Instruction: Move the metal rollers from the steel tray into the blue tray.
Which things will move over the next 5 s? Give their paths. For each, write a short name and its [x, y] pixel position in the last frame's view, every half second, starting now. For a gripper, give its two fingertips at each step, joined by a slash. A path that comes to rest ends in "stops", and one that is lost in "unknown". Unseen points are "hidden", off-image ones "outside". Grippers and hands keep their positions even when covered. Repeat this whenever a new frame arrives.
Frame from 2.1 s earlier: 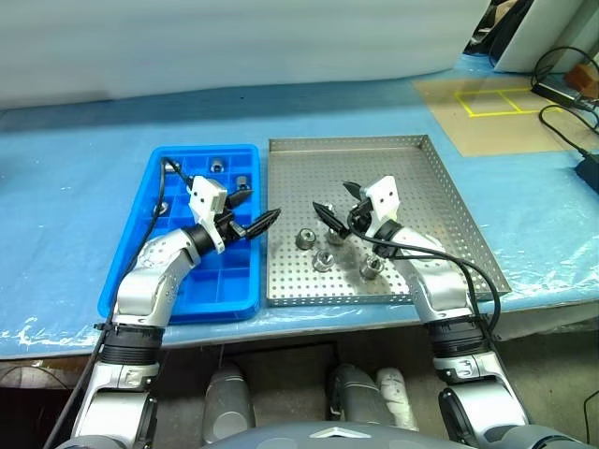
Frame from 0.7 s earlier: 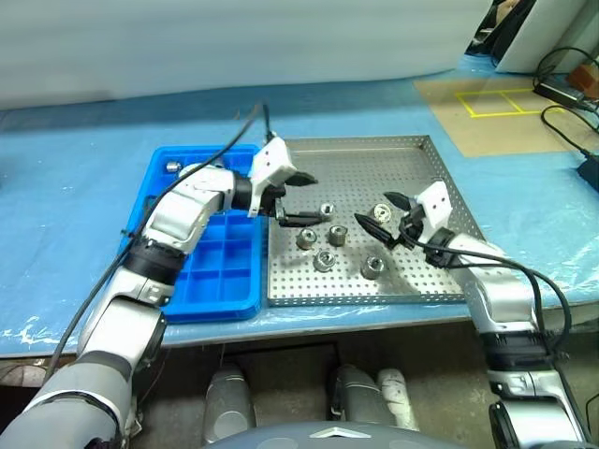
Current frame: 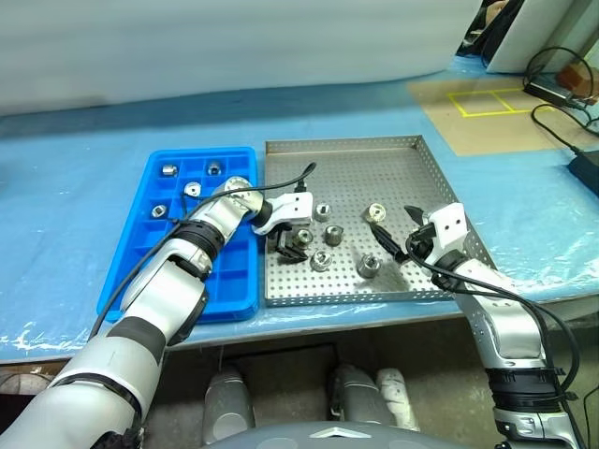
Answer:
metal roller: [302, 239] [304, 238] [304, 237] [303, 237] [252, 213] [184, 213] [138, 230] [138, 246] hidden hidden hidden
metal roller: [320, 261] [321, 261] [320, 261] [319, 261] [315, 261] [321, 261] [332, 263] [331, 263] [333, 262] [326, 260] [325, 260]
metal roller: [333, 235] [334, 236] [333, 236] [332, 236] [328, 236] [335, 236] [346, 240] [343, 239] hidden [340, 236] [339, 236]
metal roller: [322, 212] [323, 212] [321, 212] [320, 212] [316, 212] [323, 213] [335, 214] [334, 214] [338, 215] [330, 212] [329, 212]
metal roller: [368, 266] [369, 266] [367, 267] [366, 268] [363, 267] [371, 268] [382, 272] [381, 272] [384, 272] [376, 268] [375, 268]
metal roller: [374, 213] [376, 214] [375, 213] [374, 212] [368, 208] hidden hidden [385, 210] [389, 212] [376, 211] [375, 210]
blue compartment tray: [188, 234] [188, 235] [186, 237] [183, 239] [171, 242] [178, 238] [190, 232] [189, 233] [188, 232] [178, 235] [177, 236]
left gripper: [306, 225]/[308, 258] [309, 227]/[311, 256] [310, 228]/[312, 253] [312, 229]/[314, 250] [263, 205]/[268, 223] [193, 204]/[204, 220] [147, 221]/[159, 230] [150, 229]/[164, 242] [191, 202]/[213, 228] [299, 212]/[308, 244] [311, 227]/[317, 255]
right gripper: [403, 207]/[370, 223] [395, 211]/[363, 230] [386, 216]/[357, 237] [377, 222]/[350, 245] [355, 207]/[331, 235] [306, 192]/[289, 226] [290, 195]/[276, 230] [297, 199]/[285, 233] [321, 199]/[306, 231] [367, 192]/[344, 221] [376, 195]/[351, 223]

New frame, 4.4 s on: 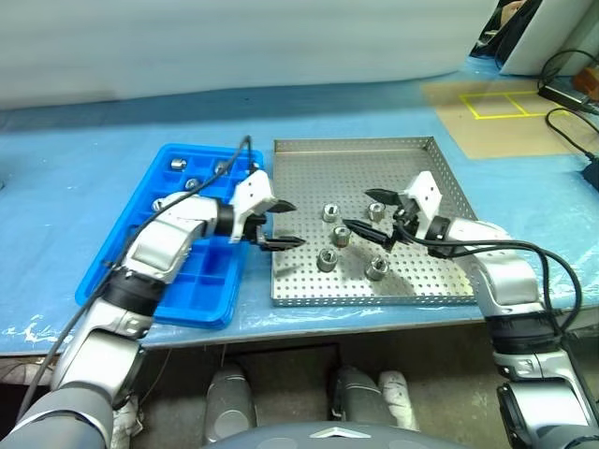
metal roller: [327, 260] [325, 260] [324, 259] [323, 254] [300, 244] [277, 242] [295, 245] [310, 247] [314, 244] [316, 242] [317, 231]
metal roller: [341, 236] [340, 236] [338, 236] [338, 236] [313, 235] [292, 231] [312, 235] [330, 237] [335, 234] [336, 233] [337, 224]
left gripper: [297, 209]/[306, 242] [308, 224]/[315, 253] [320, 240]/[325, 264] [324, 243]/[328, 263] [300, 235]/[305, 255] [276, 231]/[281, 253] [295, 234]/[300, 257] [312, 235]/[316, 260] [316, 233]/[320, 257] [317, 231]/[321, 255] [316, 220]/[320, 243]
right gripper: [365, 192]/[343, 221] [374, 194]/[350, 222] [383, 197]/[357, 224] [385, 199]/[358, 226] [378, 198]/[352, 224] [363, 199]/[342, 227] [345, 207]/[330, 237] [330, 213]/[320, 245] [330, 219]/[322, 246] [331, 220]/[327, 240] [333, 210]/[329, 231]

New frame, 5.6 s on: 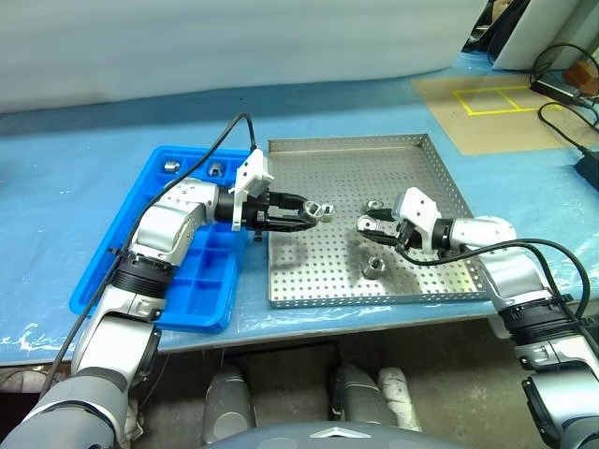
metal roller: hidden [130, 253] [126, 256] [124, 256] [134, 249] [145, 243] hidden hidden hidden hidden hidden
metal roller: [312, 211] [319, 222] [321, 220] [306, 206] [247, 216] [188, 225] [187, 204] [186, 207] [180, 216] [186, 223] [180, 226]
metal roller: [367, 225] [403, 234] [404, 237] [401, 236] hidden hidden hidden hidden hidden hidden hidden
metal roller: [327, 212] [328, 211] [324, 211] [322, 212] hidden hidden hidden [339, 214] [340, 214] [339, 215] [335, 213]
metal roller: [373, 268] [374, 268] [370, 266] [369, 266] [377, 269] [385, 272] [385, 273] [384, 271] [386, 271] [385, 272] [381, 270]
blue compartment tray: [174, 238] [175, 238] [171, 239] [169, 240] [180, 236] [191, 232] [192, 231] [191, 231] [192, 231] [192, 231] [186, 232]
left gripper: [308, 201]/[315, 224] [315, 212]/[323, 234] [317, 210]/[325, 232] [301, 196]/[310, 220] [241, 208]/[254, 226] [181, 220]/[197, 233] [178, 200]/[197, 211] [177, 203]/[196, 213] [171, 210]/[191, 221] [187, 209]/[212, 225] [248, 203]/[270, 222]
right gripper: [365, 213]/[358, 231] [402, 221]/[396, 239] [406, 210]/[394, 226] [394, 191]/[377, 207] [346, 187]/[332, 205] [298, 183]/[286, 204] [295, 186]/[282, 207] [309, 191]/[296, 210] [312, 191]/[298, 211] [319, 193]/[305, 213] [348, 188]/[331, 205]

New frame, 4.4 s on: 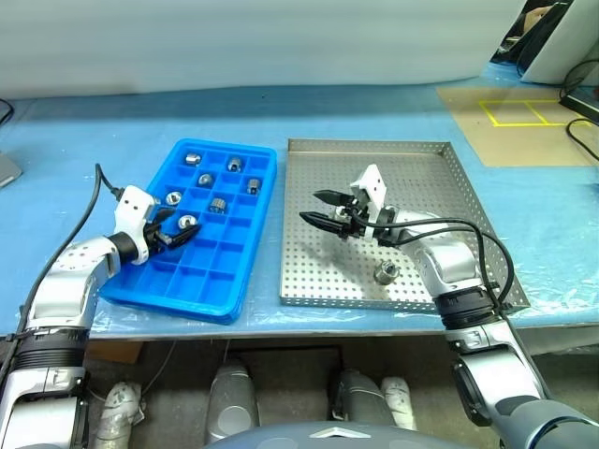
metal roller: hidden hidden [135, 250] [131, 253] [129, 254] [125, 257] [138, 249] [134, 251] [129, 254] [127, 255] [120, 260]
metal roller: [187, 223] [181, 225] [175, 228] [169, 231] [168, 232] [163, 235] [175, 229] [172, 230] [167, 232] [166, 234] hidden
metal roller: [340, 215] [335, 214] [331, 212] [327, 211] [323, 209] [322, 212] [333, 215] [330, 214] [326, 212] [324, 211] [269, 190]
metal roller: [386, 272] [382, 270] [378, 268] [373, 267] [373, 267] [370, 267] [380, 270] [378, 269] [374, 267] [373, 267] [369, 267]
blue compartment tray: [193, 230] [187, 232] [181, 234] [175, 236] [174, 237] [170, 240] [182, 234] [178, 235] [174, 237] [172, 238] [165, 241]
left gripper: [175, 210]/[200, 225] [236, 204]/[258, 222] [297, 199]/[317, 219] [322, 204]/[341, 221] [320, 204]/[336, 217] [312, 159]/[326, 173] [317, 172]/[330, 186] [331, 194]/[346, 208] [331, 206]/[348, 221] [324, 205]/[340, 217] [277, 180]/[291, 193]
right gripper: [313, 194]/[299, 214] [342, 189]/[326, 206] [372, 184]/[352, 199] [386, 185]/[364, 198] [388, 186]/[365, 199] [364, 174]/[343, 190] [359, 162]/[339, 179] [369, 169]/[348, 184] [379, 174]/[357, 189] [381, 174]/[358, 190] [363, 167]/[345, 185]

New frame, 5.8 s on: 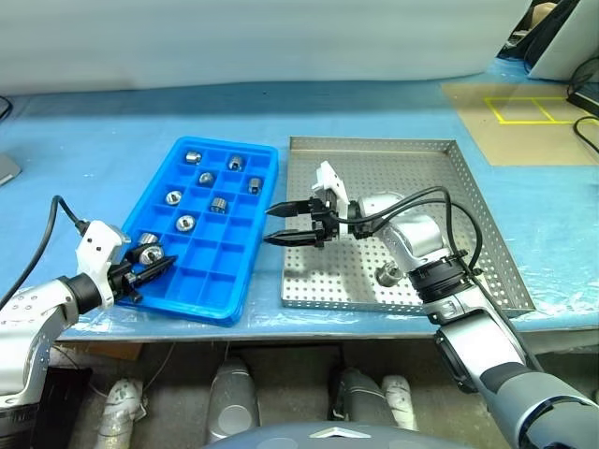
metal roller: [148, 240] [147, 241] hidden hidden [124, 257] [123, 260] [119, 263] [113, 265] hidden hidden hidden
metal roller: [185, 223] [184, 223] hidden hidden [162, 235] [160, 238] [157, 239] hidden [189, 221] [191, 220] [194, 220]
metal roller: hidden hidden [421, 245] [411, 240] [399, 234] [397, 234] [394, 232] [391, 233] hidden hidden [424, 247]
metal roller: [151, 255] [153, 273] [161, 274] [153, 282] [141, 292] [139, 297] [135, 299] hidden [163, 276] hidden [168, 272]
metal roller: [388, 274] [387, 273] [388, 271] [381, 271] [372, 270] [367, 263] [362, 249] [279, 217] [218, 220] [202, 233] [207, 246]
blue compartment tray: [194, 230] [192, 231] [196, 229] [185, 233] [171, 239] [168, 242] [164, 244] [159, 245] [189, 233] [199, 229] [201, 228]
left gripper: [156, 244]/[177, 257] [162, 252]/[181, 271] [217, 208]/[231, 234] [287, 218]/[296, 247] [358, 245]/[363, 277] [376, 250]/[382, 275] [369, 240]/[379, 261] [291, 208]/[299, 226] [223, 209]/[239, 221] [204, 222]/[222, 234] [209, 212]/[231, 230]
right gripper: [265, 211]/[263, 239] [271, 221]/[270, 248] [304, 207]/[298, 232] [354, 204]/[341, 225] [406, 205]/[385, 221] [418, 208]/[396, 222] [411, 204]/[388, 220] [347, 191]/[336, 213] [298, 194]/[292, 219] [291, 199]/[286, 224] [303, 197]/[297, 221]

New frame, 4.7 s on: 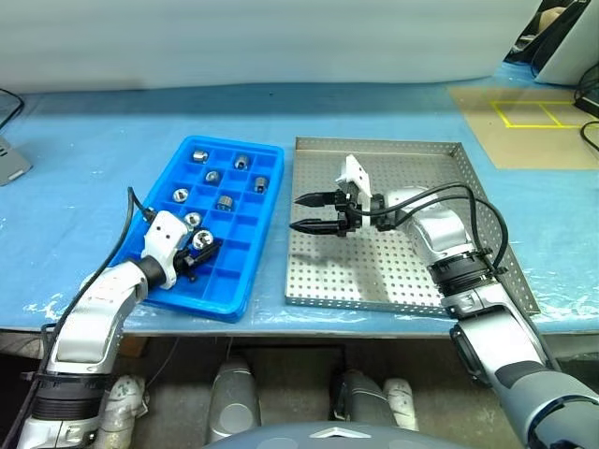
metal roller: [193, 220] [195, 220] hidden hidden hidden [172, 228] [171, 229] hidden [182, 224] [187, 221] hidden
metal roller: hidden [424, 247] [419, 240] [417, 238] [417, 237] [414, 236] [410, 236] [307, 195] [242, 207] [239, 232] [234, 235]
metal roller: hidden [168, 272] hidden hidden hidden hidden hidden [152, 283] [155, 279] [160, 275] [155, 278]
metal roller: [202, 240] [210, 250] hidden hidden hidden hidden hidden [197, 254] [201, 252] [207, 249] [202, 251]
blue compartment tray: [200, 228] [201, 227] [189, 230] [185, 233] [183, 233] [180, 235] [179, 235] [183, 233] [189, 230] [195, 228] [189, 230]
left gripper: [203, 229]/[222, 241] [212, 201]/[237, 222] [292, 175]/[315, 199] [298, 188]/[319, 212] [302, 199]/[321, 226] [304, 207]/[322, 235] [299, 209]/[316, 238] [206, 184]/[230, 207] [183, 192]/[212, 213] [191, 194]/[219, 215] [231, 193]/[255, 214]
right gripper: [294, 201]/[289, 225] [310, 195]/[302, 218] [375, 166]/[355, 180] [394, 187]/[376, 202] [412, 210]/[396, 226] [421, 226]/[402, 243] [417, 227]/[396, 240] [309, 185]/[293, 203] [245, 196]/[231, 216] [237, 199]/[226, 225] [365, 173]/[347, 192]

